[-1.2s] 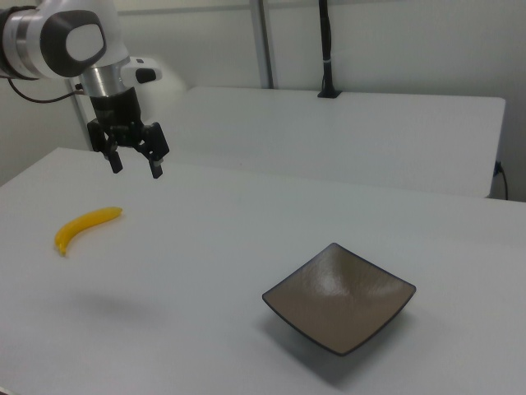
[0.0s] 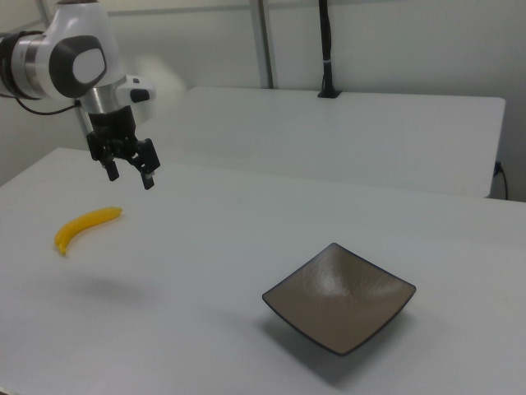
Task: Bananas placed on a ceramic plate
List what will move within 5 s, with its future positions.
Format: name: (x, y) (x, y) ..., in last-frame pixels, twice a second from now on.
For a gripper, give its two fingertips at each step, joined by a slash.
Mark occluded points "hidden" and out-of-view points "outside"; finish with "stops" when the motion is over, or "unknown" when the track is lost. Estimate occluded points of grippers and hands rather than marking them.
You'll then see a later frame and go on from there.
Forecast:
yellow banana: (84, 224) (84, 224) (84, 224) (85, 222) (89, 214) (104, 206) (133, 197) (177, 198) (221, 198) (264, 202) (299, 217)
black robot gripper: (114, 179)/(149, 188) (98, 195)/(124, 204) (81, 210)/(99, 219) (70, 221)/(81, 229) (76, 219)/(84, 224) (90, 213)/(98, 217) (115, 203)/(128, 207) (159, 204)/(173, 205) (204, 205)/(219, 204) (247, 210)/(263, 205) (283, 229)/(299, 218)

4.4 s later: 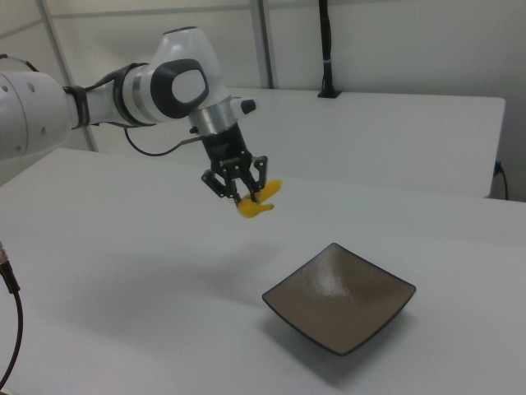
yellow banana: (258, 199) (293, 214) (329, 229) (338, 252) (340, 277) (342, 299) stops
black robot gripper: (241, 207)/(256, 203) (277, 225)/(293, 216) (314, 244)/(329, 228) (305, 242)/(329, 228) (282, 234)/(318, 224) (253, 222)/(299, 216) (187, 183)/(229, 185) (131, 151)/(169, 160) (132, 164)/(170, 171) (134, 177)/(171, 182) (129, 176)/(166, 183)

